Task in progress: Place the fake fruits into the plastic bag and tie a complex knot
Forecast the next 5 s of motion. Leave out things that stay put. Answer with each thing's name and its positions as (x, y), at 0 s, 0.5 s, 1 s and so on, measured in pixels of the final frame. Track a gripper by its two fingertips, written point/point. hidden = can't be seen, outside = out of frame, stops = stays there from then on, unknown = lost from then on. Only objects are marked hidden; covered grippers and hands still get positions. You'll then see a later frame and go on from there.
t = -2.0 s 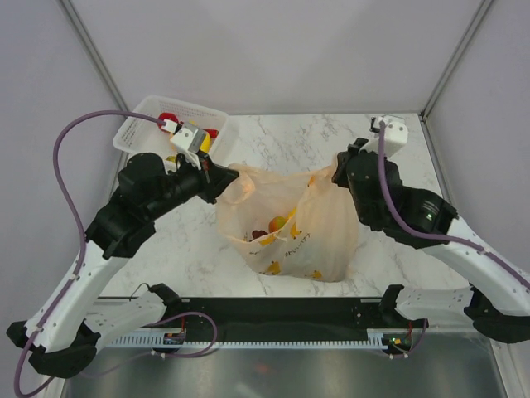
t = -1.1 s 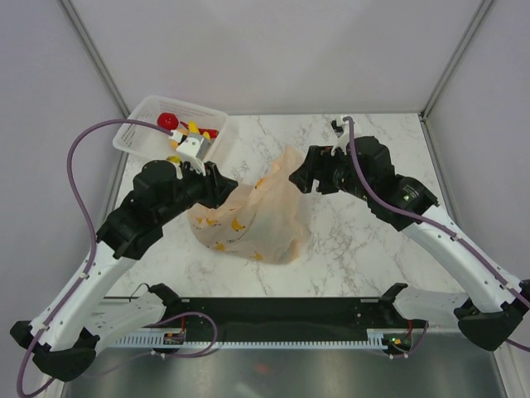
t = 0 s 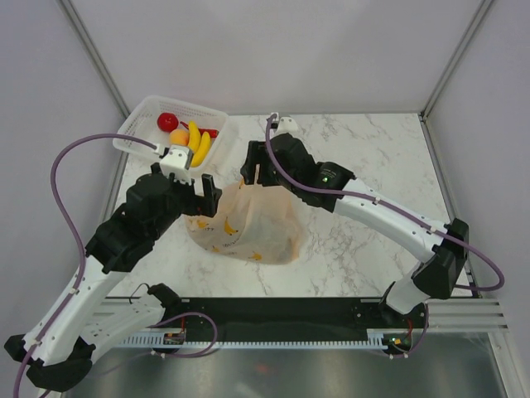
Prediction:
banana-print plastic bag: (246, 220) (250, 219) (254, 217) (256, 217) (259, 211) (262, 206) (266, 202) (306, 181) (247, 189) (289, 177) (282, 178)
red-orange fake fruit: hidden hidden hidden hidden hidden hidden (243, 219) hidden hidden (283, 186) (273, 186)
yellow fake fruit: hidden hidden hidden hidden hidden hidden (253, 190) (307, 190) hidden (287, 191) (275, 193)
fake pineapple with green leaves: hidden hidden hidden hidden hidden hidden (268, 205) hidden (244, 189) (313, 186) (302, 188)
robot's left gripper: (188, 183)/(220, 190) (200, 192)/(227, 204) (206, 188)/(230, 206) (206, 193)/(223, 211) (220, 184)/(220, 184) (217, 157)/(217, 157) (223, 174)/(223, 174) (228, 139)/(228, 139) (222, 139)/(222, 139) (231, 148)/(231, 148) (224, 140)/(224, 140)
robot's right gripper: (243, 170)/(265, 169) (285, 159)/(285, 159) (285, 171)/(285, 171) (286, 171)/(286, 171) (298, 168)/(298, 168) (330, 125)/(330, 125) (324, 144)/(324, 144) (331, 136)/(331, 136) (333, 132)/(333, 132) (333, 139)/(333, 139) (334, 138)/(334, 138)

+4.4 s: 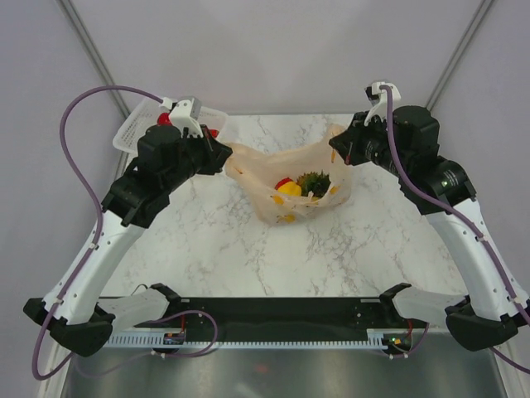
banana-print plastic bag: (290, 177) (283, 177) (276, 183) (268, 189) (265, 191) (266, 192) (265, 191) (266, 191) (268, 193) stops
red-orange fake fruit: (284, 186) (274, 185) (263, 192) (253, 200) (251, 202) (251, 202) (252, 202) (252, 202) hidden hidden hidden
yellow fake fruit: (289, 191) (277, 192) (261, 198) (246, 203) (243, 204) (244, 203) (243, 203) (243, 203) hidden hidden hidden
fake pineapple with green leaves: (314, 186) (304, 187) (290, 194) (276, 202) (273, 205) (274, 205) (274, 204) (273, 203) hidden hidden hidden
robot's left gripper: (230, 149)/(230, 149) (225, 141)/(225, 141) (220, 136)/(220, 136) (209, 135)/(220, 136) (219, 114)/(248, 129) (269, 112)/(286, 143) (320, 137)/(330, 170) (334, 161)/(342, 189) (332, 185)/(332, 186) (329, 192)/(329, 192) (328, 192)/(328, 192)
robot's right gripper: (332, 140)/(332, 140) (333, 139)/(333, 139) (336, 130)/(336, 130) (332, 148)/(332, 148) (332, 150)/(332, 150) (328, 151)/(328, 151) (328, 148)/(328, 148) (327, 146)/(327, 146) (331, 147)/(331, 147) (331, 165)/(356, 158) (319, 171)/(343, 161)

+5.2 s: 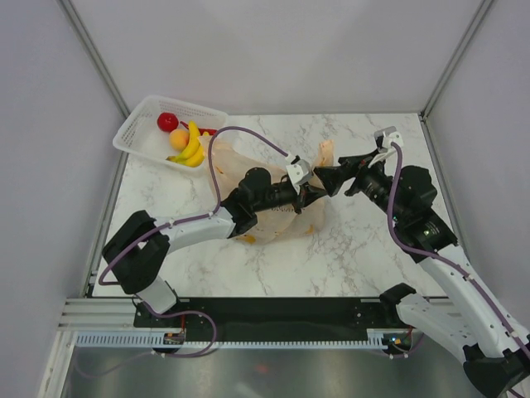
robot's left gripper: (328, 192)/(328, 192) (328, 192)/(328, 192) (329, 192)/(329, 192) (325, 184)/(333, 198) (305, 161)/(320, 185) (317, 137)/(335, 159) (335, 146)/(335, 146) (334, 146)/(334, 146) (330, 152)/(330, 152) (327, 154)/(327, 154) (279, 117)/(303, 135)
robot's right gripper: (316, 167)/(339, 158) (316, 168)/(330, 162) (310, 168)/(324, 160) (317, 165)/(317, 165) (320, 163)/(320, 163) (317, 165)/(317, 165) (315, 165)/(316, 164) (307, 163)/(320, 160) (307, 178)/(319, 176) (312, 177)/(312, 177) (316, 184)/(316, 184)

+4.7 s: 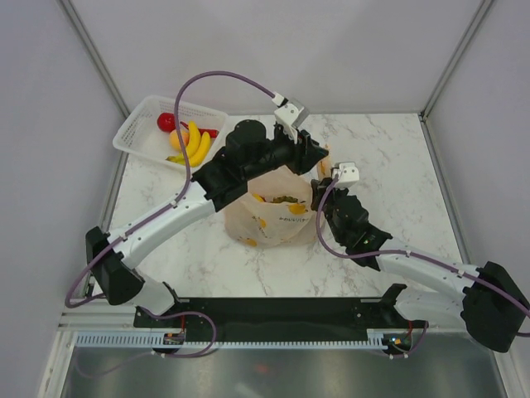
banana-print plastic bag: (272, 202) (273, 202) (274, 201) (275, 200) (277, 201) (280, 202) stops
robot's left gripper: (319, 144)/(328, 152) (240, 125)/(268, 142) (239, 156)/(266, 168) (233, 166)/(233, 166) (223, 170)/(237, 173) (216, 186)/(244, 196) (236, 174)/(263, 190) (237, 172)/(263, 187) (234, 178)/(259, 196) stops
robot's right gripper: (313, 180)/(313, 180) (317, 184)/(317, 184) (316, 179)/(316, 179) (321, 176)/(321, 176) (325, 177)/(325, 177) (329, 180)/(329, 180) (320, 179)/(342, 178) (339, 146)/(375, 147) (300, 144)/(322, 135) (236, 183)/(256, 170) (233, 167)/(238, 165)

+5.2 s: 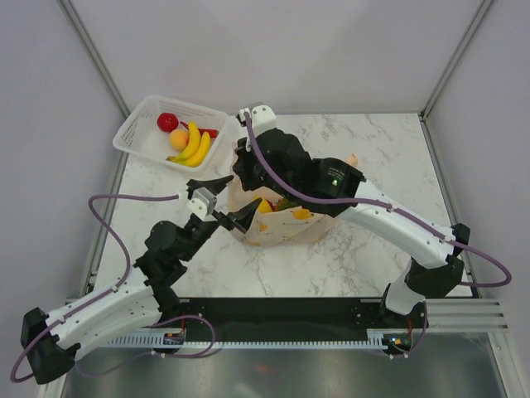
banana-print plastic bag: (283, 200) (283, 201) (283, 201) (283, 201) (287, 200) (295, 196) (291, 203) (291, 205) (286, 206) (280, 207) (278, 209)
robot's left gripper: (234, 176)/(260, 197) (241, 166)/(268, 188) (230, 156)/(260, 178) (242, 141)/(274, 163) (258, 135)/(276, 144) (257, 145)/(274, 150) (265, 173)/(276, 177) (269, 178)/(269, 178) (267, 181)/(267, 181) stops
robot's right gripper: (236, 166)/(236, 166) (246, 172)/(246, 172) (247, 172)/(247, 172) (246, 172)/(246, 172) (249, 165)/(249, 165) (253, 161)/(253, 161) (254, 165)/(254, 165) (254, 160)/(269, 154) (305, 178)/(340, 167) (286, 185)/(316, 173) (293, 187)/(305, 184)

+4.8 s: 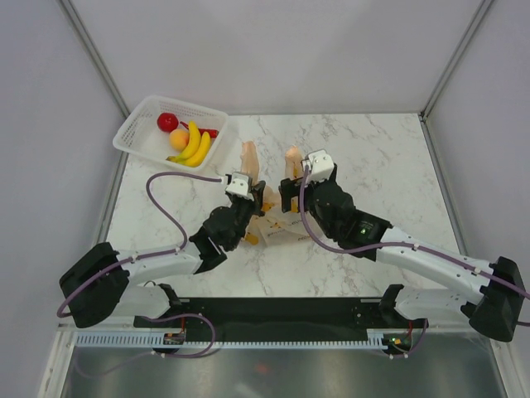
banana-print plastic bag: (277, 207) (280, 211) (283, 221) (287, 225) stops
robot's left gripper: (264, 181)/(264, 181) (270, 187)/(270, 187) (279, 205)/(279, 205) (286, 211)/(286, 211) (290, 212)/(290, 212) (292, 218)/(292, 218) (286, 223)/(286, 223) stops
robot's right gripper: (281, 186)/(310, 176) (299, 183)/(299, 183) (300, 191)/(300, 191) (307, 199)/(307, 199) (314, 201)/(314, 201) (313, 202)/(313, 202) (304, 204)/(304, 204) (300, 211)/(308, 204) (294, 218)/(306, 205) (294, 212)/(302, 204) (296, 206)/(296, 206)

